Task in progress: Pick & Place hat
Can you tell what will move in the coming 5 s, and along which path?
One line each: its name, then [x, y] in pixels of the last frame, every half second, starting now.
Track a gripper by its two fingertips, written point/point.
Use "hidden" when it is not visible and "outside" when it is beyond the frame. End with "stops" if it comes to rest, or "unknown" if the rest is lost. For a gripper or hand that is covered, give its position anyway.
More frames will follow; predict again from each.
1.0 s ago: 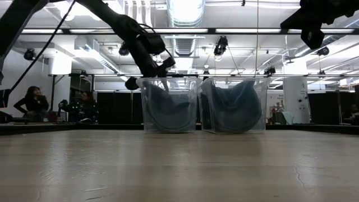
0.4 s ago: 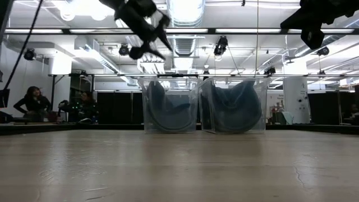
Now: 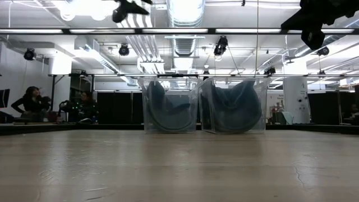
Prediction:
robot's left gripper: [149, 14]/[151, 5] [118, 9]/outside [115, 20]/[112, 8] [107, 22]/[101, 9] [87, 21]/[81, 9] [95, 48]/[91, 38] [94, 58]/[91, 49] [94, 60]/[91, 52] [93, 60]/[88, 51] stops
robot's right gripper: [281, 27]/[281, 27] [280, 27]/[280, 27] [277, 17]/[277, 17] [280, 11]/[280, 11] outside [289, 21]/[289, 21] [283, 37]/[283, 37] [275, 58]/[275, 58] stops

